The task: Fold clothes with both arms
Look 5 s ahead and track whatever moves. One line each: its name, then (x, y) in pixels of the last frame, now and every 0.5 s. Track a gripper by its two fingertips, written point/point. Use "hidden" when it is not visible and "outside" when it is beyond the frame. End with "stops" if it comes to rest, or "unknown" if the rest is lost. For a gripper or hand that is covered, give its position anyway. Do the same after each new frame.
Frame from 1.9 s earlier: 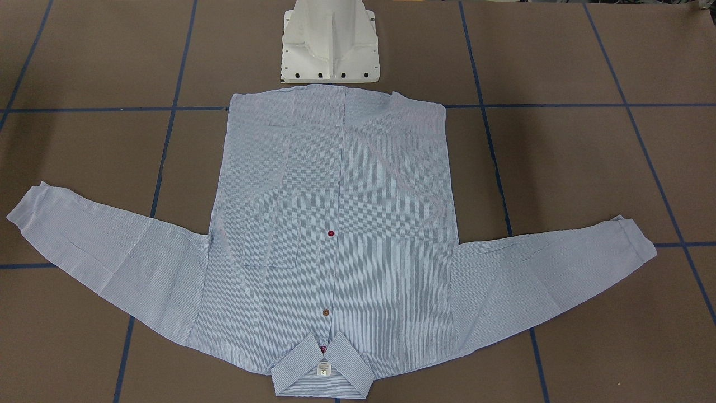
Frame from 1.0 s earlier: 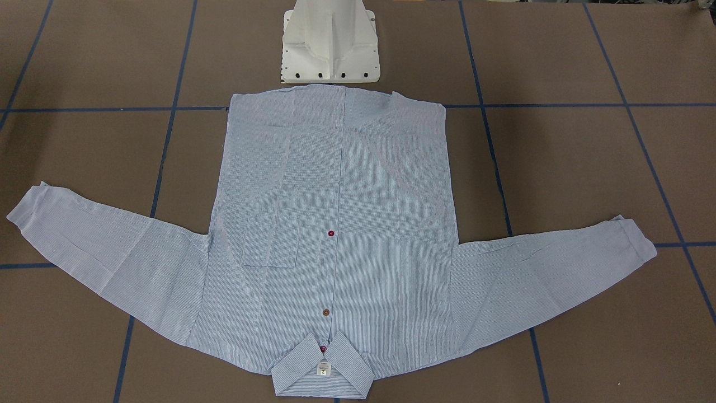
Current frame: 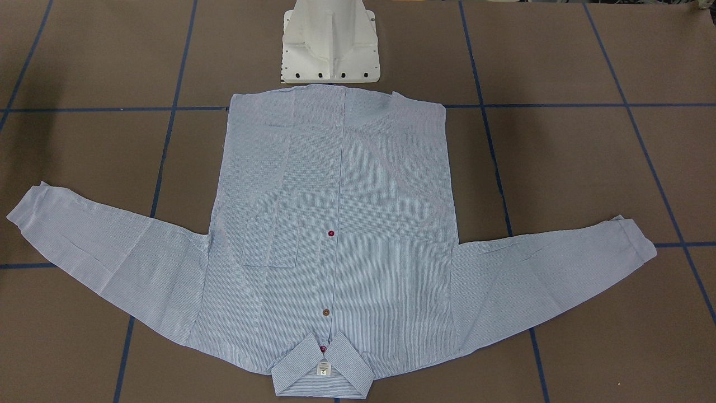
light blue striped shirt: (332, 244) (332, 244) (332, 244) (332, 244) (332, 244) (332, 244) (335, 244) (347, 246) (355, 247) stops
robot's right gripper: outside (25, 186)/outside (43, 190)/(15, 179) (51, 195)/(30, 185) (49, 195)/(47, 193) (46, 193)/(46, 193) (113, 226)/(112, 226) (232, 245)/(232, 245) (312, 254)/(311, 254) (354, 251)/(353, 250) (372, 252)/(371, 252)

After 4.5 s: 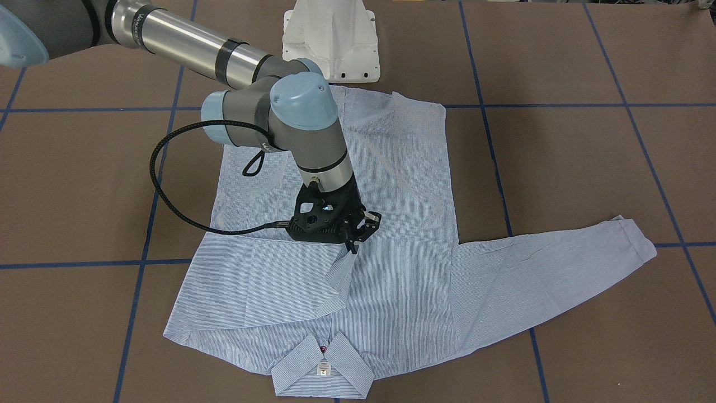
robot's left gripper: outside outside outside outside outside/(696, 181) (688, 217)/(653, 214) (658, 224)/(632, 224) (651, 233)/(629, 233) (644, 232)/(628, 232) (640, 228)/(631, 228) (631, 229)/(631, 229)
robot's right gripper: (353, 251)/(353, 250) (372, 252)/(371, 252) (379, 256)/(378, 256) (400, 250)/(379, 249) (412, 242)/(368, 237) (309, 263)/(269, 251) (225, 267)/(186, 255) (205, 265)/(167, 253) (200, 265)/(162, 253) (199, 266)/(161, 253) (182, 265)/(145, 251)

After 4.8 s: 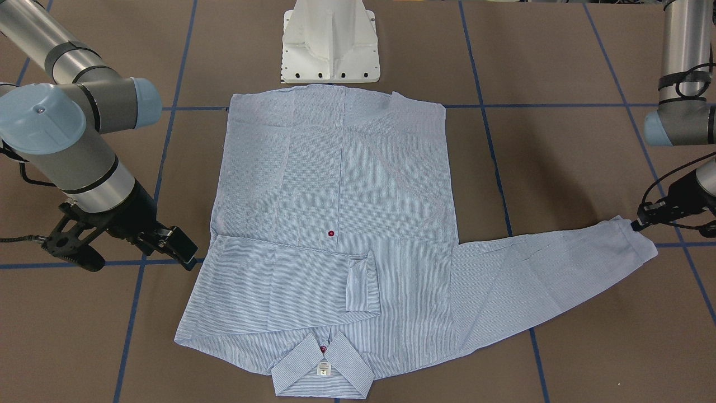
light blue striped shirt: (360, 246) (355, 246) (350, 245) (341, 243) (332, 241) stops
robot's left gripper: (634, 228)/(634, 228) (620, 230)/(620, 230) (539, 245)/(539, 245) (389, 238)/(389, 237) (295, 232)/(295, 232) (276, 221)/(275, 221) (257, 208)/(257, 208) (239, 209)/(234, 208) (251, 206)/(211, 198) (285, 175)/(240, 163) (352, 146)/(310, 127)
robot's right gripper: (192, 266)/(154, 252) (167, 268)/(130, 253) (124, 272)/(86, 258) (55, 272)/(12, 261) (17, 267)/outside (14, 267)/outside (13, 267)/outside (13, 267)/outside (14, 266)/outside (62, 227)/(24, 216) (142, 167)/(116, 153)

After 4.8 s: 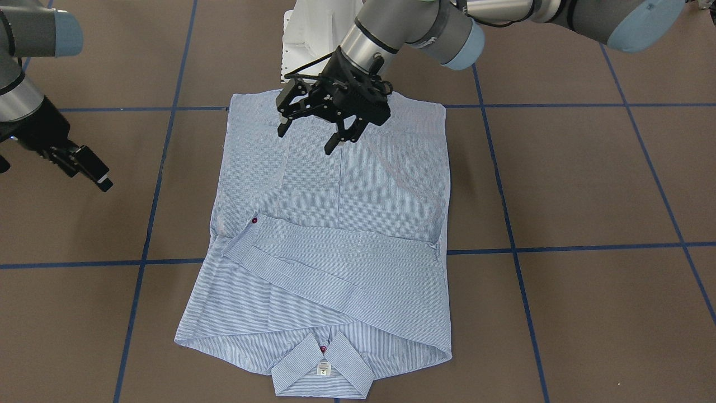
robot's left gripper: (325, 153)/(282, 136) (378, 135)/(336, 117) (398, 124)/(357, 108) (401, 125)/(361, 110) (405, 127)/(365, 113) (405, 128)/(365, 115) (406, 128)/(366, 115) (407, 128)/(366, 115) (407, 129)/(367, 116) (411, 128)/(372, 117) (438, 110)/(403, 103)
robot's right gripper: (109, 188)/(78, 175) (176, 140)/(154, 126) (216, 113)/(197, 101) (242, 103)/(225, 89) (247, 108)/(231, 93) (246, 106)/(231, 94) (244, 106)/(230, 94) (242, 106)/(230, 96) (240, 101)/(235, 96) (237, 96)/(237, 96) (222, 89)/(222, 89)

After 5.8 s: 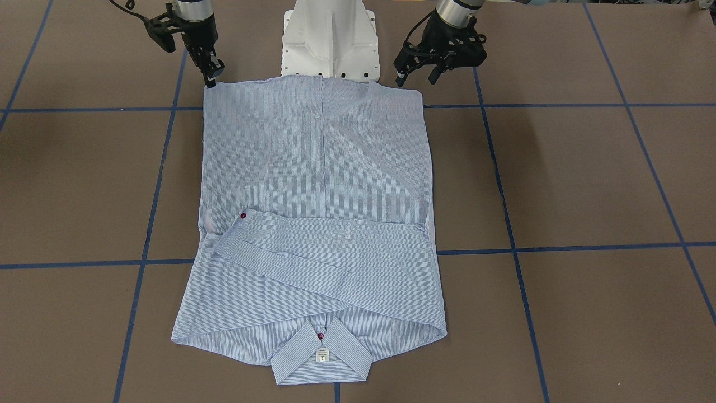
robot's left gripper: (429, 84)/(399, 86) (429, 91)/(402, 95) (426, 90)/(403, 96) (422, 90)/(404, 95) (422, 92)/(405, 97) (420, 92)/(405, 97) (414, 93)/(409, 95) (407, 86)/(407, 86) (405, 78)/(405, 78) (398, 60)/(398, 60) (405, 69)/(405, 69)
robot's right gripper: (212, 87)/(211, 87) (211, 87)/(211, 87) (211, 87)/(210, 87) (210, 88)/(210, 87) (209, 88)/(209, 88) (209, 88)/(208, 88) (208, 88)/(207, 88) (207, 89)/(206, 88) (204, 87)/(203, 86) (198, 85)/(198, 85) (193, 101)/(193, 101)

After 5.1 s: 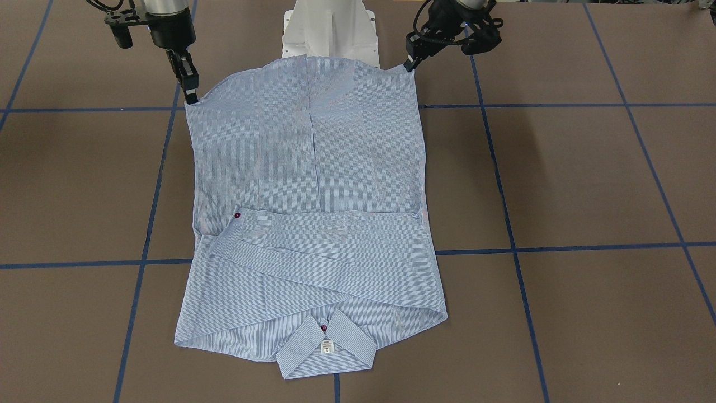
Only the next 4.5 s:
light blue striped shirt: (311, 218) (311, 229) (310, 243) (311, 256) (311, 269) (311, 273) (311, 277) stops
robot's left gripper: (408, 70)/(408, 70) (427, 86)/(427, 86) (426, 132)/(425, 133) (437, 201)/(437, 201) (441, 239)/(441, 239) (436, 281)/(436, 281) (439, 309)/(439, 309) (445, 320)/(445, 320) (451, 327)/(449, 329) (472, 335)/(462, 343)
robot's right gripper: (193, 104)/(193, 103) (186, 115)/(186, 115) (170, 140)/(170, 139) (163, 190)/(163, 189) (159, 252)/(159, 252) (164, 296)/(164, 295) (165, 314)/(165, 313) (167, 323)/(166, 322) (170, 331)/(169, 329) (177, 341)/(171, 317)

